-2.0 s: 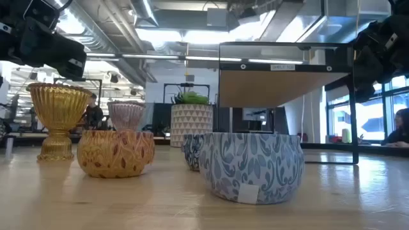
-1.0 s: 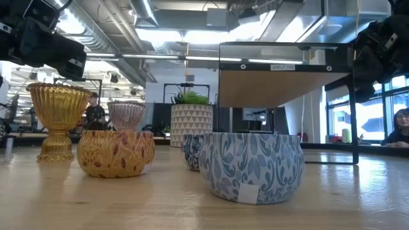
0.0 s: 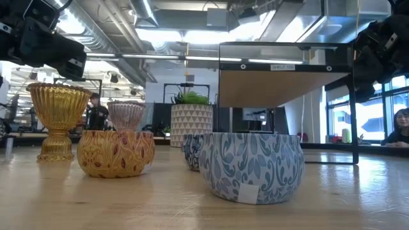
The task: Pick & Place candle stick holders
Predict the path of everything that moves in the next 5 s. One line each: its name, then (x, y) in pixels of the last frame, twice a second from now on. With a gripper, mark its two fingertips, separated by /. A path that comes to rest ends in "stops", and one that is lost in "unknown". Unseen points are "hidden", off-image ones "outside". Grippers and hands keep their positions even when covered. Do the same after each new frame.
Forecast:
robot's left gripper: (80, 47)/(79, 47) (80, 47)/(79, 47) (80, 47)/(79, 47) (80, 47)/(79, 47) (80, 47)/(79, 47) (80, 47)/(79, 47) (80, 47)/(79, 47) (80, 47)/(79, 47) (96, 51)/(96, 50) (110, 50)/(110, 50) outside
robot's right gripper: (327, 79)/(327, 79) (327, 79)/(327, 79) (327, 79)/(327, 79) (327, 79)/(327, 79) (327, 79)/(327, 79) (327, 79)/(327, 79) (327, 79)/(327, 79) (326, 75)/(326, 75) (323, 23)/(323, 23) (324, 18)/(323, 18) outside

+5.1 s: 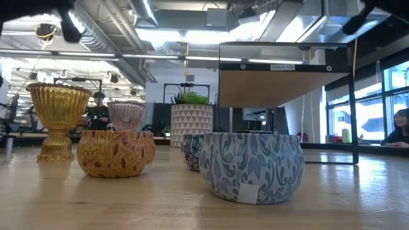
robot's left gripper: outside outside outside outside outside outside outside (142, 28)/(145, 22) (127, 82)/(136, 77) (117, 101)/(124, 98) (118, 103)/(124, 100)

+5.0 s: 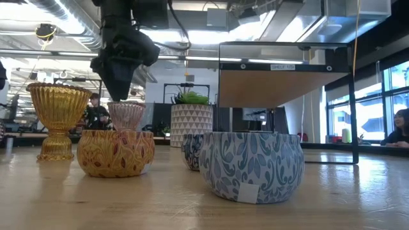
pink glass candle holder: (126, 125) (126, 125) (121, 125) (121, 125) (122, 125) (121, 123) (120, 119) (146, 74) (197, 40) (218, 46) (225, 51)
robot's left gripper: (118, 103)/(124, 100) (122, 103)/(128, 101) (109, 113)/(116, 112) (114, 113)/(118, 112) (116, 113)/(119, 112) (117, 118)/(119, 118) (114, 112)/(115, 111) (135, 73)/(136, 72) (194, 35)/(195, 34) (212, 51)/(213, 50) (220, 48)/(221, 47)
robot's right gripper: outside outside outside outside outside outside outside outside outside outside/(311, 7) (283, 22)/(294, 35)

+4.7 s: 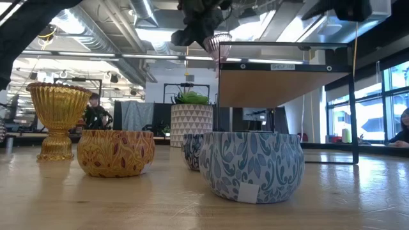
pink glass candle holder: (219, 53) (229, 50) (232, 56) (230, 61) (229, 64) (229, 65) (221, 55) hidden hidden hidden hidden
robot's left gripper: (213, 52)/(213, 51) (222, 51)/(223, 50) (226, 58)/(227, 57) (223, 60)/(224, 59) (223, 65)/(224, 63) (223, 64)/(224, 63) (219, 61)/(220, 60) (212, 6)/(212, 4) outside outside outside
robot's right gripper: (293, 4)/(302, 22) (279, 29)/(290, 41) (273, 43)/(285, 53) (256, 45)/(267, 56) (249, 42)/(260, 54) (250, 42)/(260, 54) (249, 38)/(259, 51) outside outside outside outside

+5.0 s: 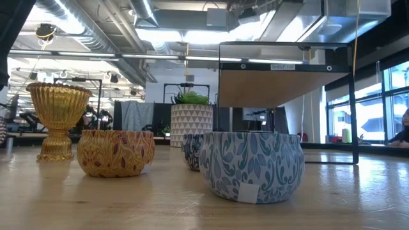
pink glass candle holder: hidden hidden hidden (261, 29) (266, 38) (269, 42) (266, 48) (263, 55) (262, 58) (263, 63) (264, 67)
robot's left gripper: outside outside outside (188, 4)/outside (187, 3)/outside (187, 3)/outside (188, 1)/outside outside stops
robot's right gripper: outside outside outside outside/(271, 1) (276, 26)/(278, 28) (278, 23)/(278, 25) (272, 33)/(271, 34) (267, 44)/(266, 44) (267, 45)/(266, 45) (265, 52)/(264, 52) (265, 57)/(265, 57)

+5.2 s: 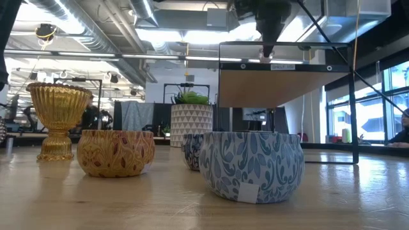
robot's left gripper: outside outside outside (189, 11)/(191, 5) (190, 7)/outside outside outside (129, 12)/(131, 5) (159, 11)/(164, 5) outside (180, 57)/(185, 53)
robot's right gripper: (265, 58)/(265, 58) (266, 57)/(266, 58) (262, 57)/(262, 58) (254, 43)/(255, 46) outside outside outside outside outside outside outside

